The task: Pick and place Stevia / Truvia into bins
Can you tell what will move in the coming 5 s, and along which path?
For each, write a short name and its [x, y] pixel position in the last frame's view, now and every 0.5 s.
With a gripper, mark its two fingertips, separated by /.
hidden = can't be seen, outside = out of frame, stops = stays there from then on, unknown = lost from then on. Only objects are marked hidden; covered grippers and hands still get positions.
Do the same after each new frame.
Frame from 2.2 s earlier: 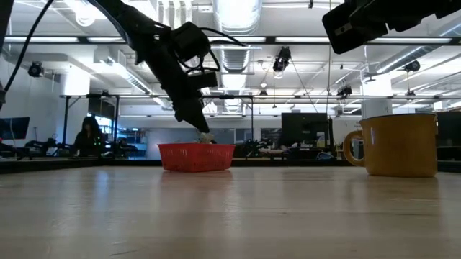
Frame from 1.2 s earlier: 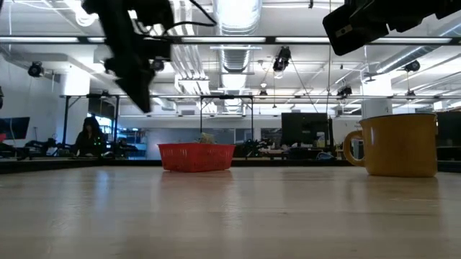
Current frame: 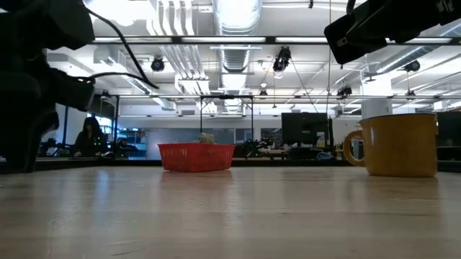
pale green sweetener packet: hidden hidden hidden hidden hidden hidden [182, 101] [190, 120] [192, 126] [195, 145] hidden
robot's left gripper: [25, 168]/[18, 166] outside outside outside outside [121, 115]/[121, 115] [183, 99]/[183, 99] [191, 120]/[191, 120] [192, 123]/[192, 123] [194, 128]/[195, 133] [200, 86]/[203, 88]
robot's right gripper: [358, 36]/[350, 40] [358, 37]/[350, 41] [359, 38]/[351, 42] [359, 38]/[351, 42] [359, 38]/[351, 42] [355, 41]/[347, 44] [355, 42]/[347, 45] [356, 43]/[348, 46] [356, 44]/[348, 47] [354, 39]/[346, 42] [313, 13]/[309, 15]

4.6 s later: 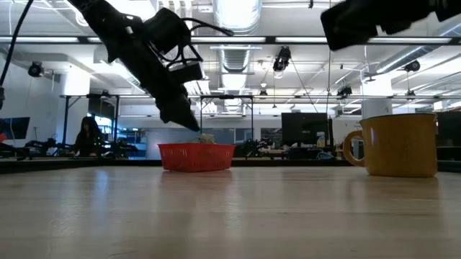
robot's left gripper: [195, 124]/[197, 129] [200, 76]/[203, 76] [176, 46]/[177, 41] [162, 50]/[163, 46] [146, 47]/[147, 42] [134, 45]/[133, 40] [126, 43]/[124, 38] [123, 44]/[122, 39] [124, 46]/[123, 41] stops
robot's right gripper: [348, 24]/[340, 28] [314, 15]/[312, 16] [331, 2]/[327, 4] [321, 31]/[319, 34] [354, 15]/[351, 18] [372, 25]/[369, 28] [382, 23]/[377, 26] [377, 40]/[373, 44] [375, 53]/[371, 55] [366, 64]/[363, 66] [367, 59]/[364, 61]

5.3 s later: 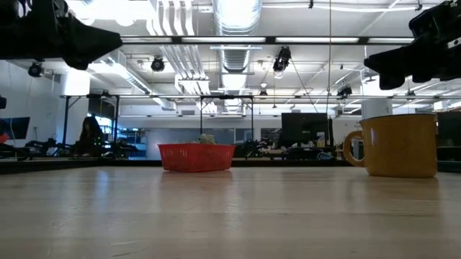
robot's left gripper: [124, 50]/[123, 46] [123, 62]/[123, 58] [123, 66]/[120, 61] [121, 77]/[116, 72] [121, 80]/[116, 77] stops

